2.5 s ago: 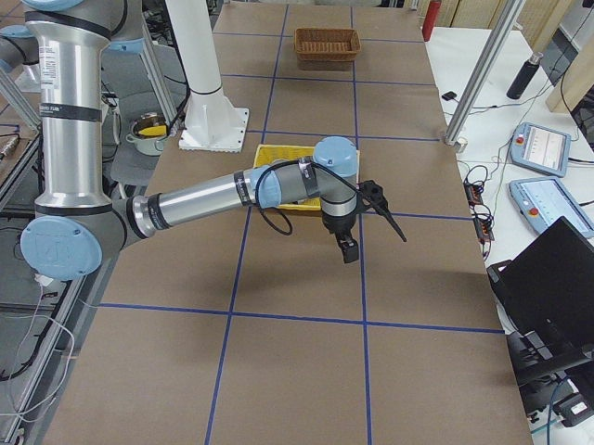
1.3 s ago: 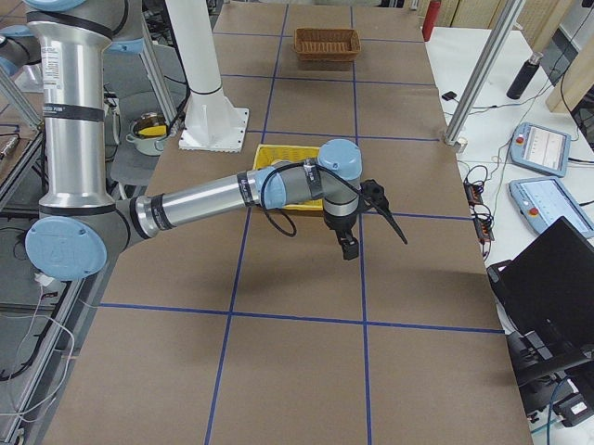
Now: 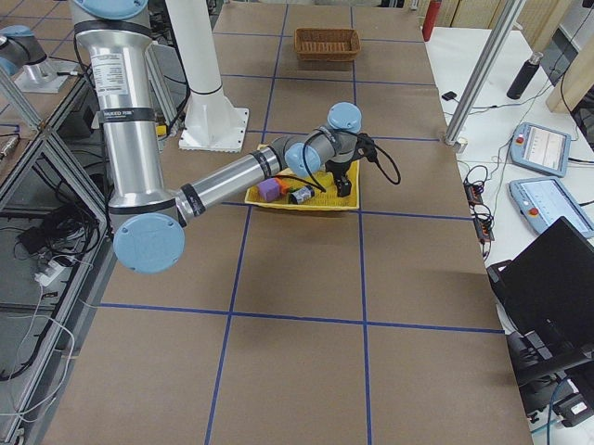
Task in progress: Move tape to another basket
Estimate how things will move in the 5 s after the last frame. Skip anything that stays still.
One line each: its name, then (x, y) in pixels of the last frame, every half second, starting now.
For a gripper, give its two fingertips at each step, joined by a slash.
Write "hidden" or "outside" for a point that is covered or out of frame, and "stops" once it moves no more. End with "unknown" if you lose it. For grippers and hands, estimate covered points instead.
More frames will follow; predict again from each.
yellow tape roll: hidden hidden hidden hidden hidden hidden (317, 109) (303, 98) (297, 90) (305, 88) (313, 85)
robot's left gripper: outside outside outside outside outside outside (337, 2)/(334, 6) (336, 14)/(335, 17) (334, 22)/(334, 24) (332, 31)/(333, 31) (330, 41)/(332, 39)
robot's right gripper: (328, 171)/(339, 194) (318, 159)/(329, 178) (316, 165)/(326, 182) (319, 173)/(328, 190) (323, 177)/(325, 181) (331, 159)/(333, 163) (324, 127)/(326, 132) (306, 108)/(308, 114) (293, 101)/(295, 107) (289, 110)/(292, 115) (311, 95)/(312, 100)

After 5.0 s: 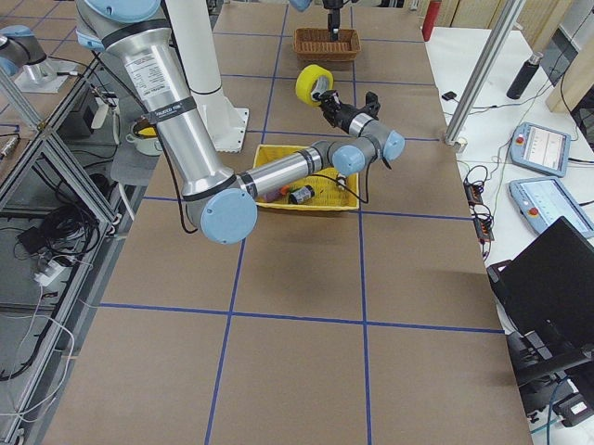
yellow tape roll: (314, 85) (328, 75) (343, 65) (348, 57) (351, 52) (349, 52) (347, 52) (345, 49) (343, 48) (340, 47) (344, 36)
robot's left gripper: (330, 41)/(332, 39) (336, 48)/(340, 39) (346, 49)/(353, 31) (346, 46)/(355, 24) (345, 46)/(354, 23) (345, 46)/(354, 24) (347, 43)/(352, 31) (348, 39)/(350, 34) (345, 39)/(347, 34) (342, 39)/(343, 34) (342, 34)/(343, 30)
robot's right gripper: (313, 94)/(314, 99) (331, 84)/(331, 89) (341, 74)/(340, 80) (347, 65)/(345, 70) (347, 60)/(346, 65) (346, 59)/(344, 64) (343, 59)/(341, 64) (344, 55)/(341, 64) (348, 51)/(341, 72) (349, 59)/(343, 81) (350, 67)/(347, 92)

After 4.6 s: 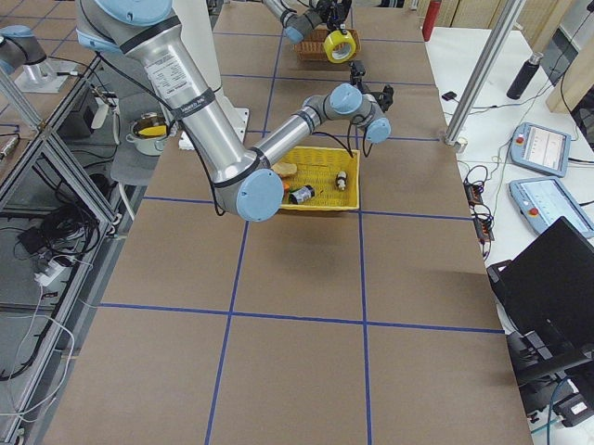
yellow tape roll: (340, 46) (346, 32) (345, 25) (341, 22) (337, 20) (333, 30) (328, 37) (322, 43) stops
robot's left gripper: (341, 39)/(343, 34) (344, 31)/(345, 27) (345, 21)/(346, 20) (338, 22)/(338, 22) (336, 23)/(336, 24) (332, 31)/(332, 32) (328, 44)/(329, 46) (320, 51)/(321, 53) (319, 47)/(321, 54) (317, 33)/(319, 41) (321, 15)/(322, 22)
robot's right gripper: (350, 61)/(345, 84) (350, 70)/(348, 96) (351, 92)/(352, 119) (350, 115)/(353, 143) (353, 135)/(355, 162) (355, 155)/(359, 181) (358, 174)/(363, 198) (358, 177)/(364, 201) stops

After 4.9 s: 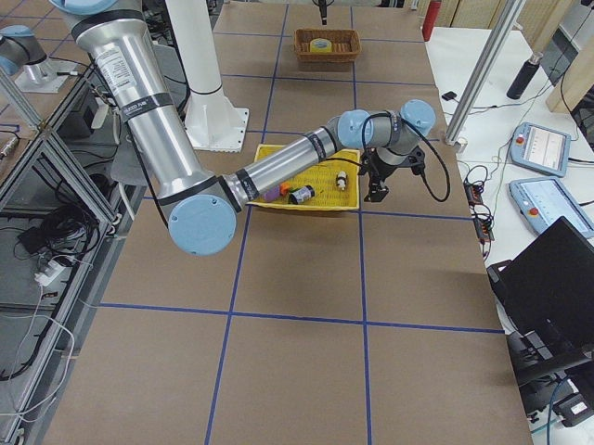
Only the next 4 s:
robot's left gripper: (320, 18)/(322, 25) (323, 7)/(321, 15) (326, 6)/(323, 14) (330, 6)/(327, 14) (334, 7)/(332, 15) (343, 10)/(341, 18) (342, 9)/(339, 18) stops
robot's right gripper: (360, 176)/(366, 200) (366, 182)/(375, 206) (351, 204)/(359, 229) (335, 235)/(342, 261) (339, 241)/(344, 270) (345, 237)/(351, 268) stops

